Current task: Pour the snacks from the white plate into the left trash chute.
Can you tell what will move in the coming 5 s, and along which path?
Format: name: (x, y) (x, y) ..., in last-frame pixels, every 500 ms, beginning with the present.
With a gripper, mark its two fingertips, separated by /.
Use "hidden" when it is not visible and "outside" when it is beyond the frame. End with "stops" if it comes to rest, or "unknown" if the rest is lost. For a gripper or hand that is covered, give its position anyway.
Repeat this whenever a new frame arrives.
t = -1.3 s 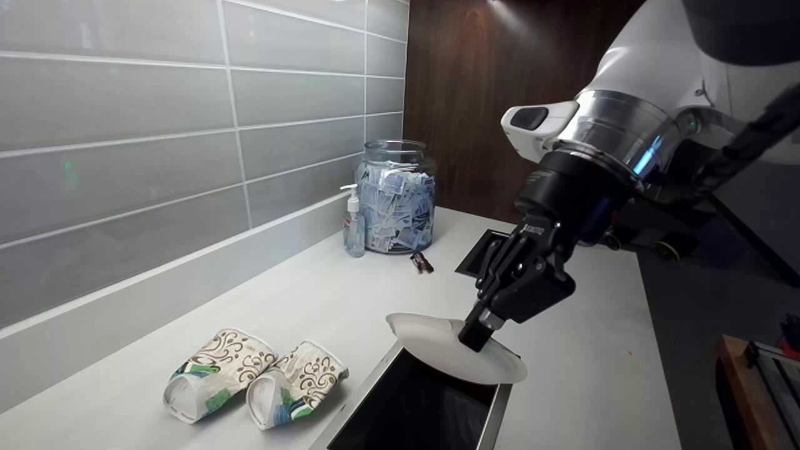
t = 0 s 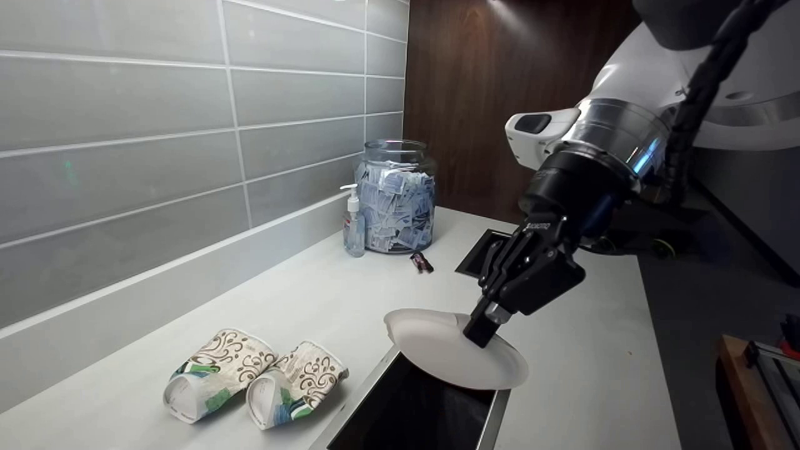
white paper plate: (456, 350) (458, 357) (456, 350) (457, 335) (464, 328) (472, 327) (475, 325) (475, 325) (477, 341) (483, 364) (494, 359)
gripper: (472, 342)/(473, 343) (477, 349)/(479, 350) (485, 338)/(487, 339) (482, 313)/(483, 313) (492, 310)/(494, 310) (509, 304)/(510, 304) (515, 303)/(516, 303) (515, 303)/(517, 303) (516, 313)/(518, 313) (509, 373)/(510, 374) (516, 379)/(517, 381)

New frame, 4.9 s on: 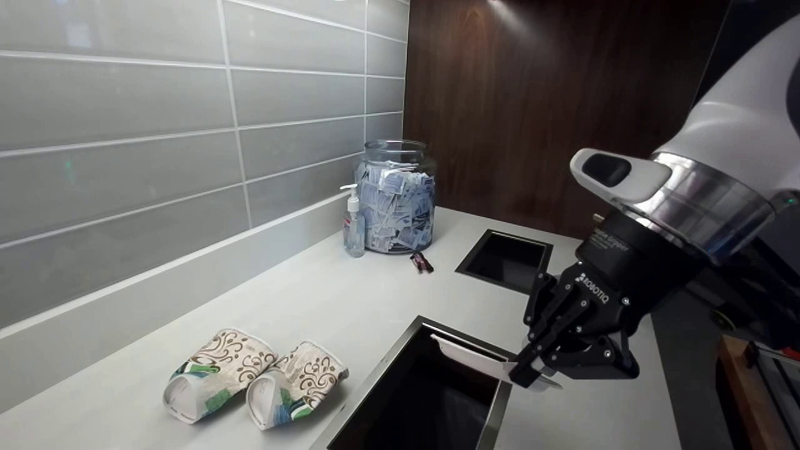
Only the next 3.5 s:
white paper plate: (496, 361) (526, 363) (581, 373) (574, 385) stops
gripper: (515, 380)/(516, 382) (541, 381)/(541, 383) (587, 393)/(587, 395) (580, 362)/(589, 399) (578, 328)/(590, 394) (566, 338)/(569, 398) (564, 336)/(565, 392) (563, 333)/(563, 389)

